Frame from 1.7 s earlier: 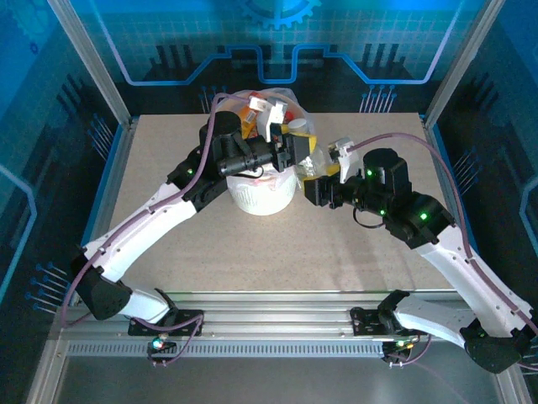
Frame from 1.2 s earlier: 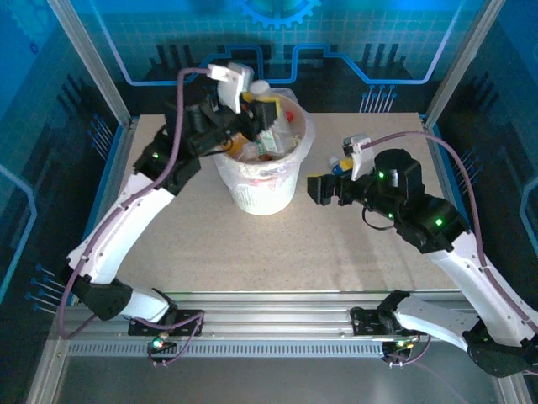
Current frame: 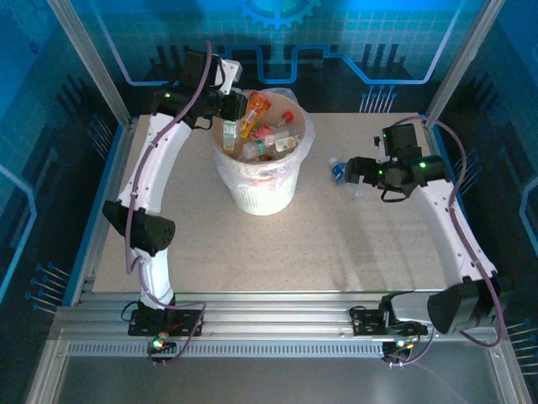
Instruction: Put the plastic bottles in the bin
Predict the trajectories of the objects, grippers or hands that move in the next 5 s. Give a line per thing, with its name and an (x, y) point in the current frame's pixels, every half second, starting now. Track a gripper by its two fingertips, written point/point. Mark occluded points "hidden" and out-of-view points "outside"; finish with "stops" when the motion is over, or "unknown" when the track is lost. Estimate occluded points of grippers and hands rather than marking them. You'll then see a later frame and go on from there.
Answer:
clear bottle with blue label: (346, 178) (346, 178) (346, 178) (346, 178) (346, 178) (348, 178) (356, 142) (327, 104) (287, 101) (270, 107) (269, 112)
robot's left gripper: (229, 102)/(241, 105) (225, 102)/(253, 109) (210, 90)/(243, 98) (185, 123)/(219, 128) (170, 153)/(202, 153) (171, 158)/(203, 156) stops
robot's right gripper: (351, 173)/(382, 179) (344, 174)/(370, 177) (339, 174)/(362, 172) (334, 175)/(360, 172) (332, 180)/(357, 177) (335, 180)/(350, 178) (343, 149)/(359, 148) (317, 111)/(333, 101) (279, 106)/(290, 92) (261, 112)/(270, 96) (262, 121)/(275, 95)

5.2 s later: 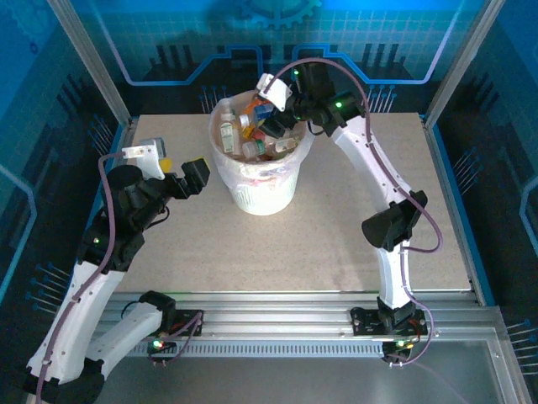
robot's left gripper: (171, 160)/(202, 158) (174, 161)/(205, 158) (180, 161)/(211, 159) (181, 161)/(211, 159) (178, 159)/(209, 157) (167, 170)/(198, 168) (162, 197)/(194, 193) (166, 205)/(197, 203) (163, 199)/(191, 195) (166, 198)/(193, 195) (175, 185)/(202, 184)
robot's right gripper: (261, 123)/(275, 96) (261, 119)/(273, 96) (262, 102)/(276, 88) (265, 109)/(278, 98) (264, 111)/(290, 93) (319, 138)/(355, 123) (364, 190)/(401, 186) (372, 206)/(405, 207) (364, 203)/(396, 202) (360, 197)/(391, 195) (353, 199)/(382, 195)

